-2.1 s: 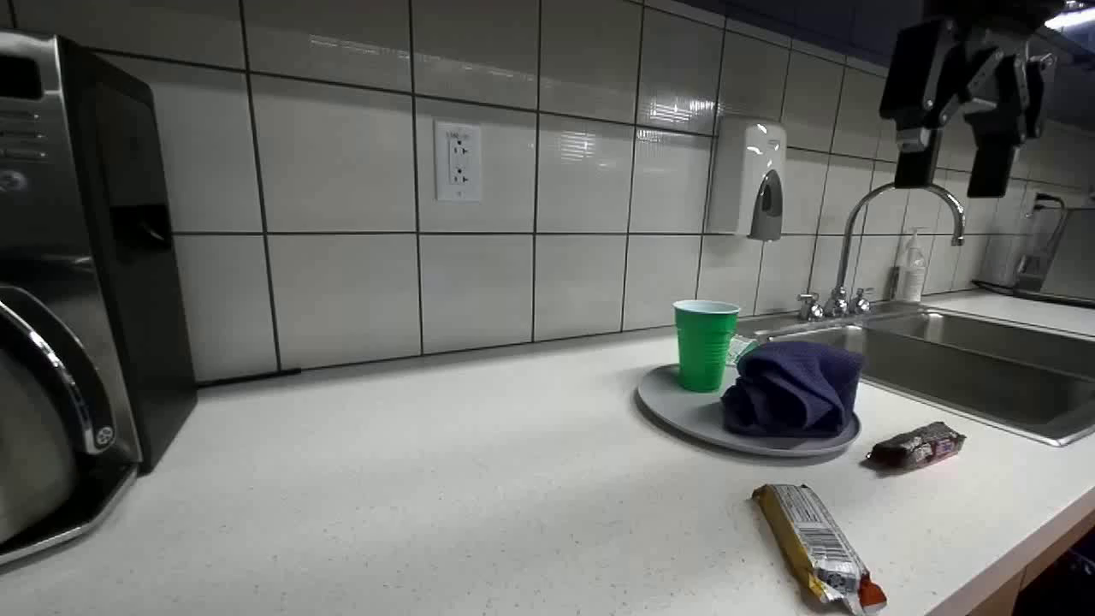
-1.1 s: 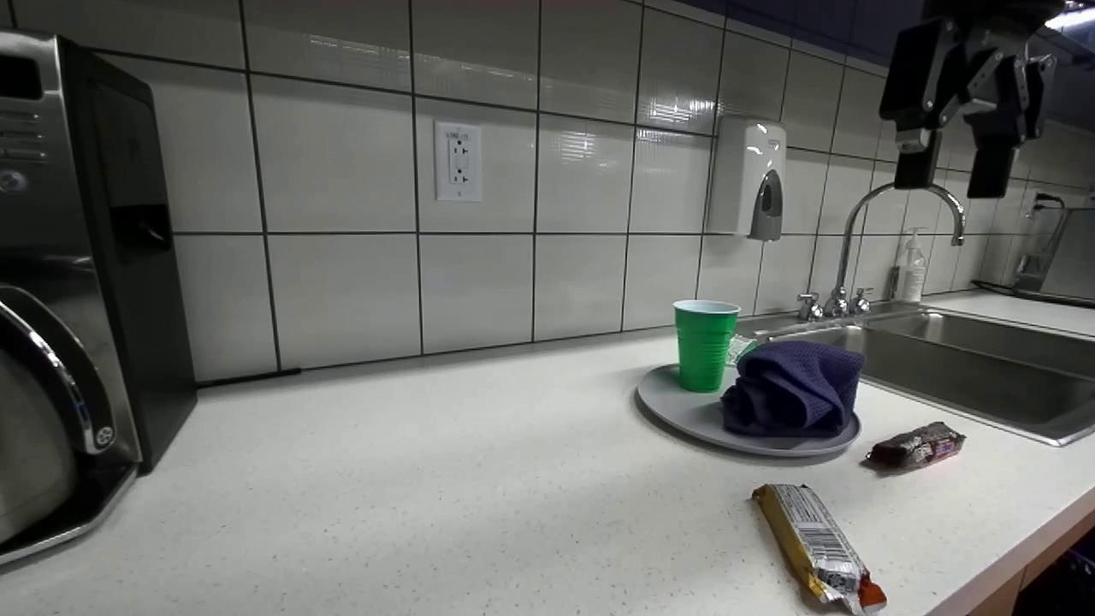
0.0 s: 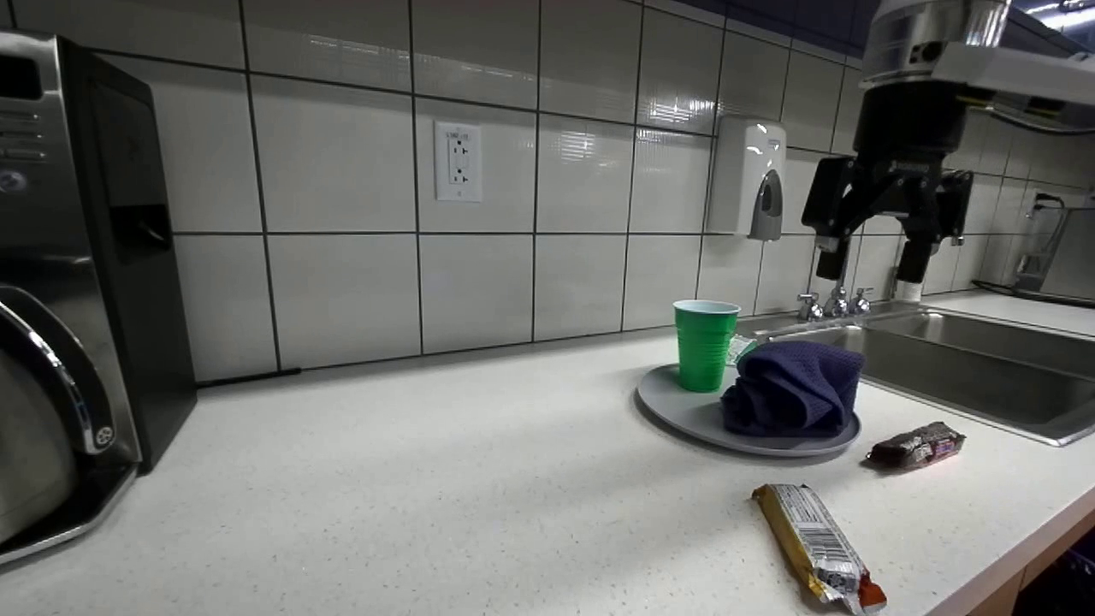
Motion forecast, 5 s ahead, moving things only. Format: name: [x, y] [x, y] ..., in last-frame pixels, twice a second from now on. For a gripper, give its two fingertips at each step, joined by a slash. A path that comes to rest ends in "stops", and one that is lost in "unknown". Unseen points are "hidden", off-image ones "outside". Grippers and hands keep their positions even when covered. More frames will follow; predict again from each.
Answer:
purple cloth: [792, 390] [792, 390] [792, 390] [792, 390] [792, 390] [790, 394] [787, 400] [792, 397] [796, 394] [793, 382] [775, 353]
gripper: [903, 279]/[833, 279] [881, 308]/[804, 308] [874, 324]/[793, 324] [853, 338]/[773, 335] [839, 362]/[762, 361] [835, 389]/[762, 391] [819, 402]/[758, 406] [794, 405]/[773, 406] [796, 405]/[787, 406] [816, 368]/[808, 369] [790, 320]/[782, 321]

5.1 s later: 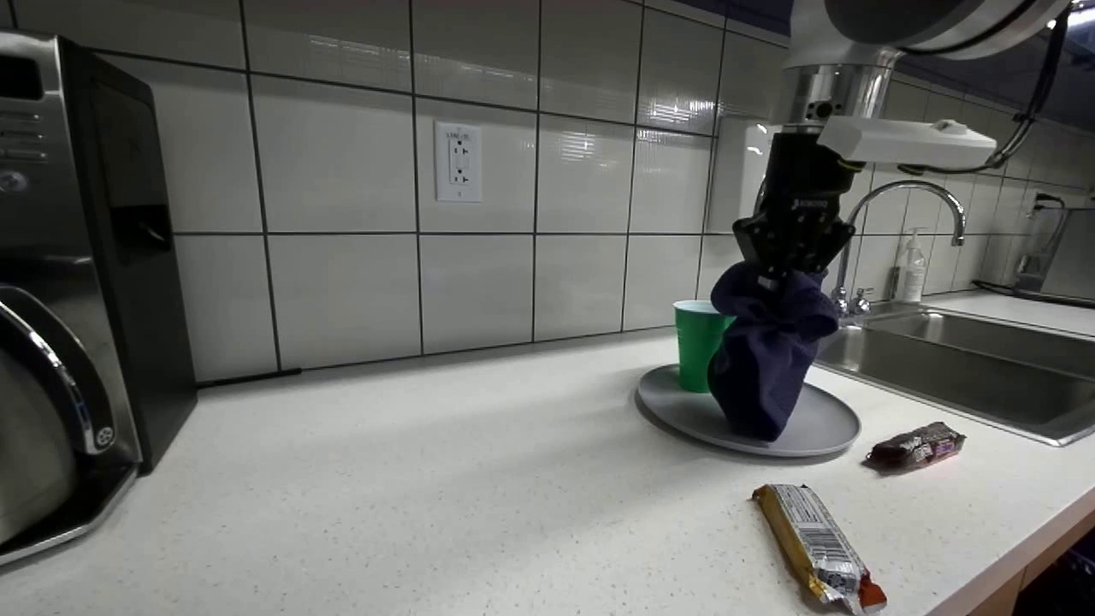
purple cloth: [770, 346] [716, 306] [668, 287] [626, 299] [606, 353] [601, 408] [597, 438] [594, 461] stops
gripper: [779, 310]/[771, 311] [725, 267]/[717, 268] [678, 239]/[670, 239] [637, 248]/[628, 248] [614, 298]/[605, 299] [611, 370]/[602, 372] [605, 406]/[596, 409] [615, 408]/[578, 421] [629, 369]/[558, 389] [654, 323]/[586, 334] [686, 301]/[625, 309]

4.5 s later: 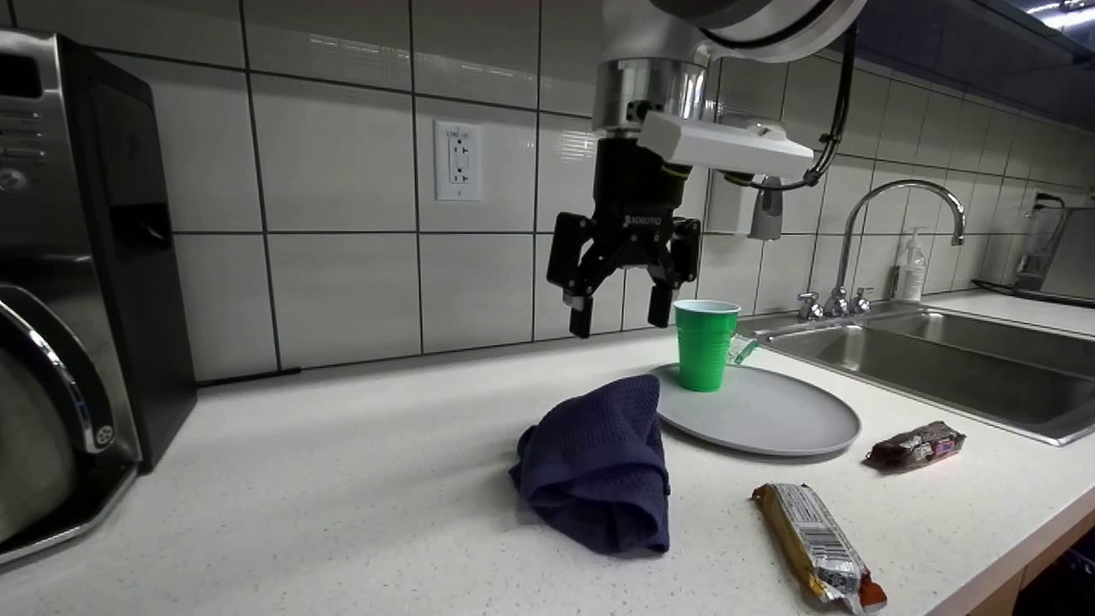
green plastic cup: [703, 344] [703, 344] [703, 344] [703, 344] [703, 344] [703, 344] [703, 344] [703, 345] [703, 342] [682, 327] [659, 316]
gripper: [651, 325]/[583, 337] [685, 302]/[623, 311] [712, 290]/[657, 297] [719, 290]/[669, 297] [709, 291]/[660, 297] [701, 309]/[654, 317] [694, 325]/[658, 332] [684, 333]/[675, 335] [683, 329]/[681, 329] [668, 310]/[666, 311] [638, 302]/[636, 303]

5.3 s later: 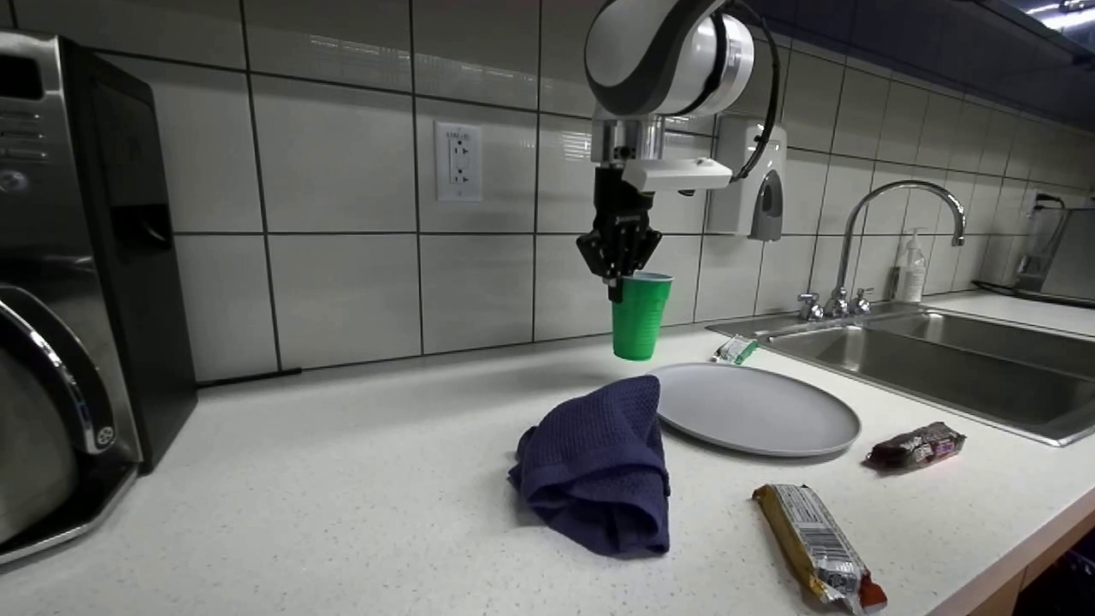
green plastic cup: [638, 315] [624, 326] [618, 331] [613, 336] stops
gripper: [617, 302]/[615, 302] [603, 316]/[601, 317] [596, 324]/[594, 324] [604, 322]/[590, 328] [616, 311]/[579, 325] [612, 290]/[569, 303] [627, 268]/[581, 275] [660, 256]/[612, 260] [667, 257]/[619, 260] [674, 259]/[624, 264] [706, 269]/[651, 273]

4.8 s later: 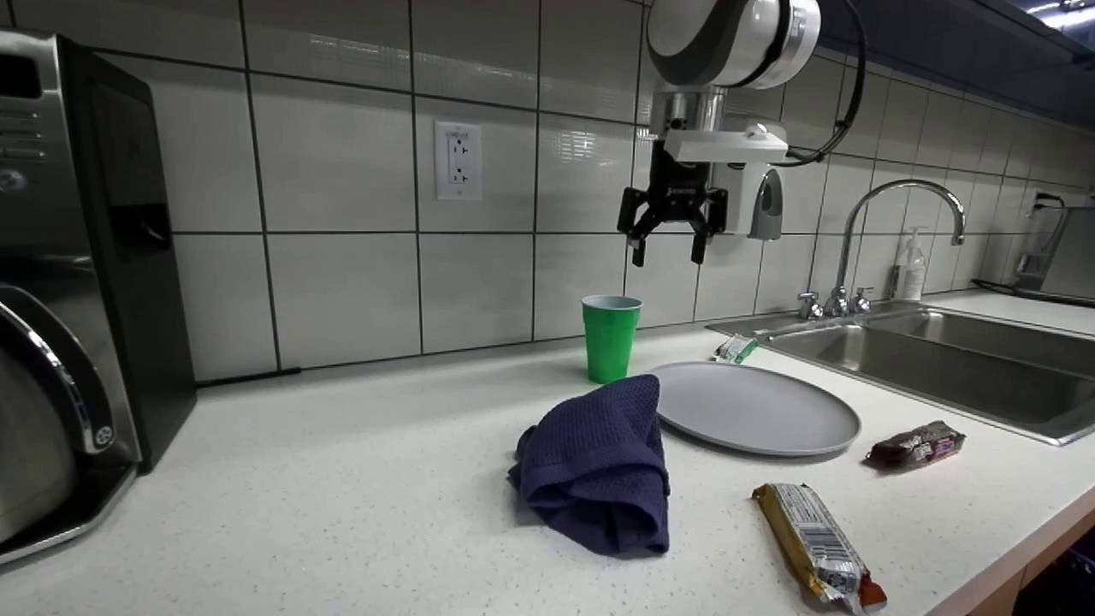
gripper: [693, 263]/[641, 267] [721, 281]/[665, 285] [750, 287]/[692, 289] [772, 286]/[715, 288] [769, 287]/[712, 288] [769, 287]/[712, 288] [769, 292]/[712, 294] [766, 306]/[710, 304] [761, 318]/[707, 314] [759, 332]/[707, 326] [756, 344]/[705, 338]

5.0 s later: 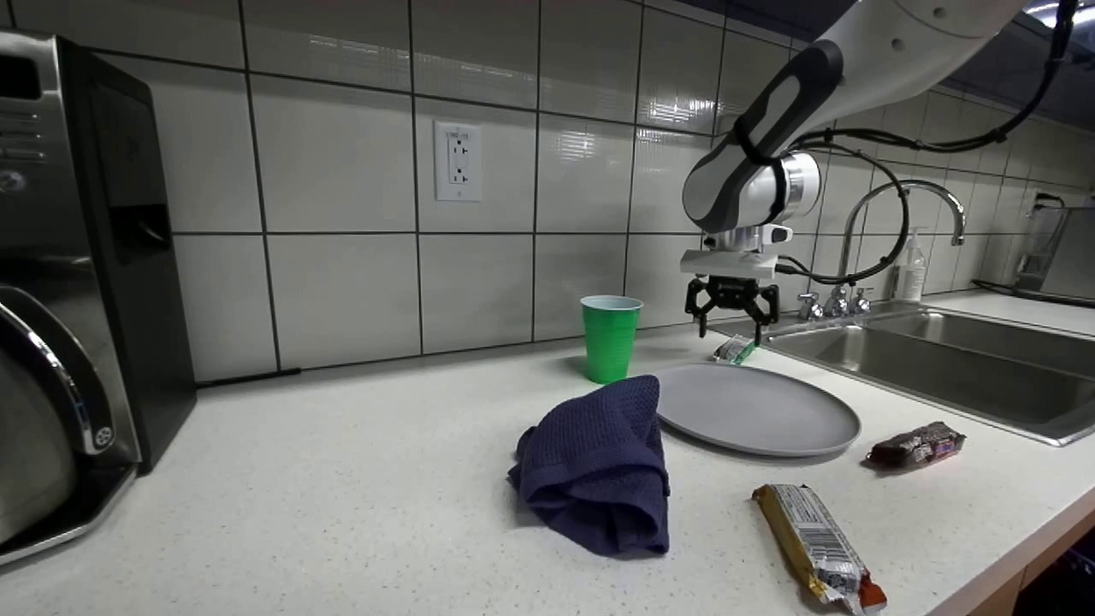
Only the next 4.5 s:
green and silver snack bar: [736, 349] [732, 351] [731, 351] [728, 334] [725, 317] [724, 312] [729, 332] [735, 356] [738, 369] [733, 373]
gripper: [756, 344]/[705, 338] [749, 352]/[712, 348] [745, 352]/[724, 349] [746, 334]/[725, 332] [739, 314]/[718, 312] [734, 313]/[711, 312] [740, 333]/[716, 332] [745, 356]/[720, 357] [749, 369]/[725, 371] [743, 370]/[719, 373]

